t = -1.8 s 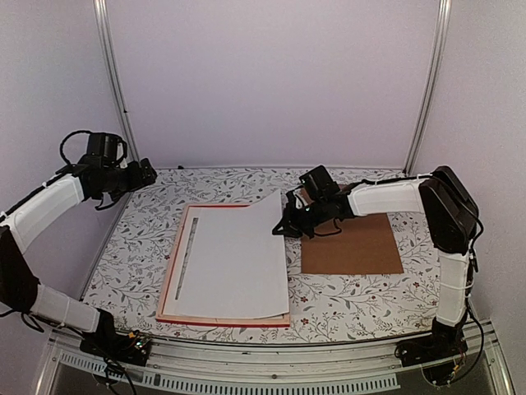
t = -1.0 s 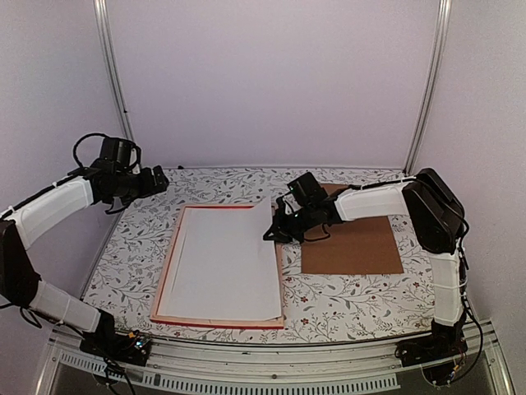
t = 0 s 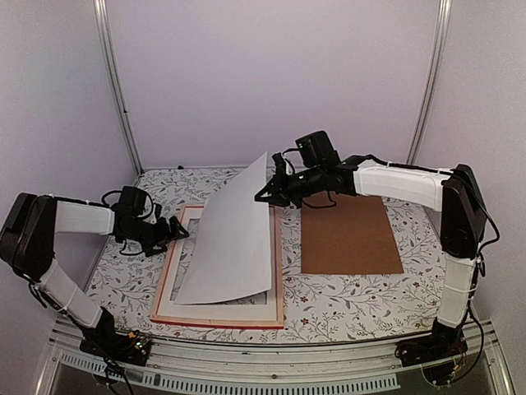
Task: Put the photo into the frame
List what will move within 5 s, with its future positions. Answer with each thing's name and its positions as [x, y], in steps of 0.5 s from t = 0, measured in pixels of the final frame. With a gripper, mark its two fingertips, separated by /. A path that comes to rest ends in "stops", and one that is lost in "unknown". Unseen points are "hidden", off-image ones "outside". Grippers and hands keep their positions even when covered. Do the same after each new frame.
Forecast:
white photo sheet: [232, 236] [243, 220] [240, 213] [209, 200] [219, 221] [230, 242] [237, 256] stops
red-edged wooden picture frame: [224, 258] [239, 259] stops
robot's left gripper: [168, 250]/[188, 235] [181, 255]/[198, 236] [156, 227]/[174, 207] [136, 223]/[156, 203] [135, 223]/[155, 203] [135, 223]/[156, 204] [136, 223]/[157, 204] [138, 223]/[158, 204] [140, 224]/[160, 205] [158, 222]/[180, 207] [225, 204]/[250, 198]
robot's right gripper: [257, 199]/[257, 199] [267, 177]/[267, 177] [248, 162]/[248, 162] [224, 168]/[224, 168] [267, 218]/[267, 218] [272, 232]/[272, 232] [273, 235]/[273, 235] [272, 238]/[278, 241] [274, 235]/[285, 239] [301, 223]/[323, 228] [365, 218]/[386, 226]

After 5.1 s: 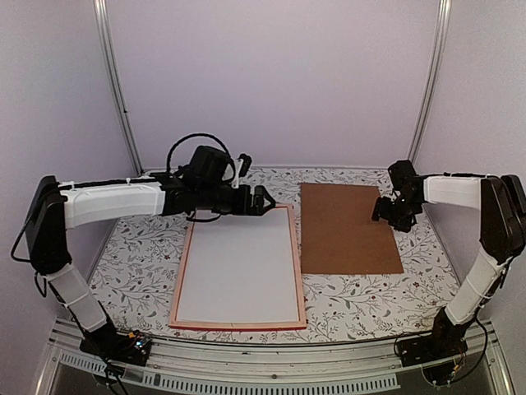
white photo sheet: [240, 259] [240, 259] [240, 259] [232, 261] [232, 261] [232, 261] [224, 263] stops
red-edged wooden picture frame: [240, 259] [240, 259] [240, 259] [232, 261] [232, 261] [232, 261] [225, 263] stops
brown backing board: [346, 226] [346, 226] [346, 226] [346, 226] [346, 226] [344, 225] [340, 212] [336, 203] [325, 199] [310, 201] [302, 211]
robot's left gripper: [247, 207]/[274, 204] [297, 223]/[325, 227] [300, 235]/[327, 238] [291, 233]/[319, 237] [298, 237]/[324, 238] [300, 238]/[324, 237] [294, 241]/[318, 239] [295, 240]/[319, 236] [292, 245]/[317, 242] [270, 199]/[294, 188] [263, 198]/[285, 184]
robot's right gripper: [373, 219]/[394, 227] [383, 225]/[403, 233] [381, 230]/[401, 239] [381, 229]/[401, 238] [379, 232]/[398, 241] [381, 229]/[394, 236] [380, 191]/[386, 197] [362, 172]/[368, 178] [328, 161]/[336, 170] [312, 168]/[322, 178] [310, 177]/[322, 187]

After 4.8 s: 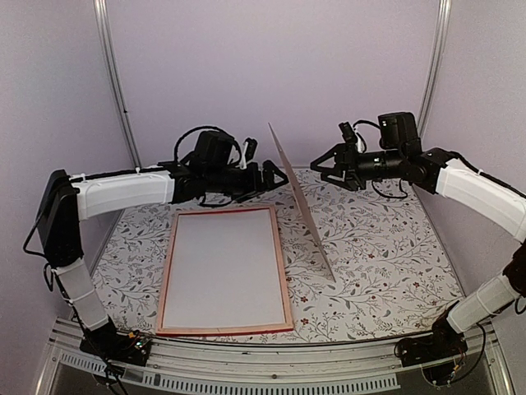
brown backing board: [302, 202] [302, 222] [302, 239] [302, 239] [302, 238] [300, 239] [299, 239] [299, 238] [296, 235] [289, 232] [284, 231]
robot's left gripper: [264, 193]/[288, 180] [262, 191]/[282, 176] [260, 204]/[280, 188] [246, 238]/[270, 226] [248, 245]/[270, 234] [249, 247]/[270, 234] [252, 247]/[270, 234] [256, 245]/[266, 236] [259, 236]/[263, 232] [260, 229]/[264, 222] [254, 233]/[262, 223]
robot's right gripper: [311, 167]/[321, 178] [306, 202]/[318, 211] [307, 210]/[321, 218] [331, 224]/[350, 229] [332, 225]/[350, 228] [330, 231]/[347, 236] [334, 229]/[352, 233] [333, 231]/[349, 235] [330, 234]/[346, 239] [323, 240]/[338, 245] [322, 241]/[337, 245]

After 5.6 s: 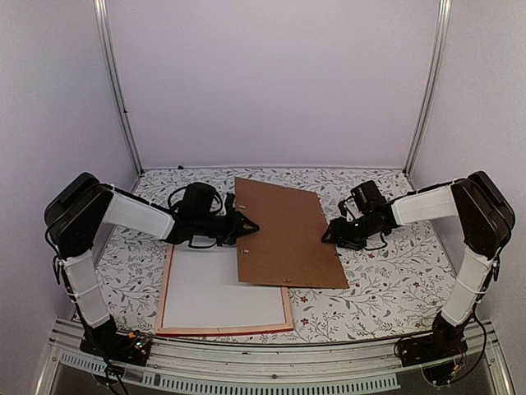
brown backing board: [284, 233] [269, 228] [251, 222] [241, 229] [232, 239] [224, 249] stops
robot's left gripper: [253, 234]/[258, 229] [254, 221]/[255, 221] [228, 217]/[228, 217] [184, 227]/[184, 227] [183, 237]/[183, 236] [185, 239]/[185, 239] [186, 240]/[187, 239] [187, 242]/[187, 241] [187, 242]/[187, 242] stops
robot's right gripper: [322, 241]/[337, 245] [322, 241]/[337, 245] [327, 223]/[344, 228] [328, 215]/[346, 219] [327, 222]/[344, 227] [327, 226]/[344, 230] [327, 227]/[344, 232] [327, 230]/[344, 234] [327, 231]/[344, 235] stops

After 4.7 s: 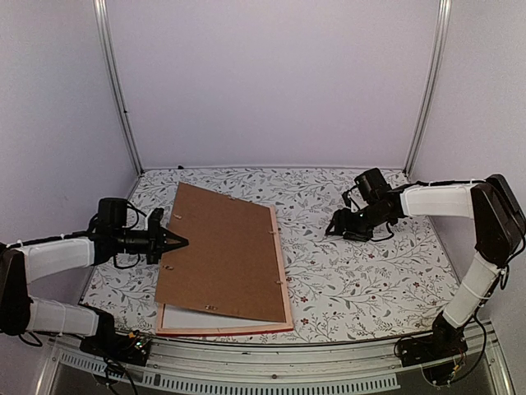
robot's left gripper: [188, 245]/[188, 244] [188, 246]/[189, 246] [190, 248]/[190, 247] [189, 251]/[190, 247] [190, 249]/[190, 248] [190, 247]/[190, 247] [190, 246]/[190, 246] [190, 248]/[190, 247] [189, 256]/[192, 249] [183, 269]/[193, 253] [186, 269]/[200, 255]

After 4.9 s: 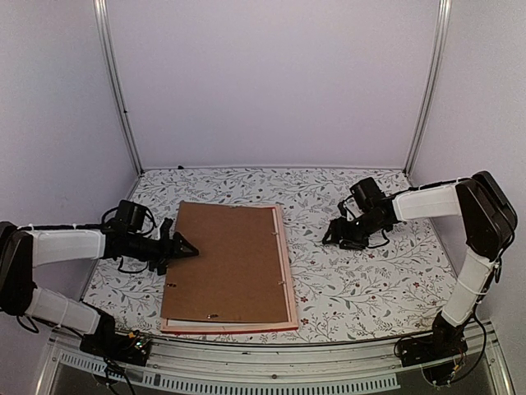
brown backing board: [226, 258] [228, 260] [230, 259] [233, 252] [232, 246] [235, 237] [237, 250] stops
robot's left gripper: [185, 268]/[199, 253] [184, 271]/[199, 258] [187, 270]/[197, 261] [191, 253]/[194, 250] [194, 239]/[194, 238] [194, 232]/[194, 231] [196, 243]/[196, 243] [196, 247]/[197, 247] [197, 251]/[198, 248] [196, 255]/[198, 251] [198, 248]/[198, 247]

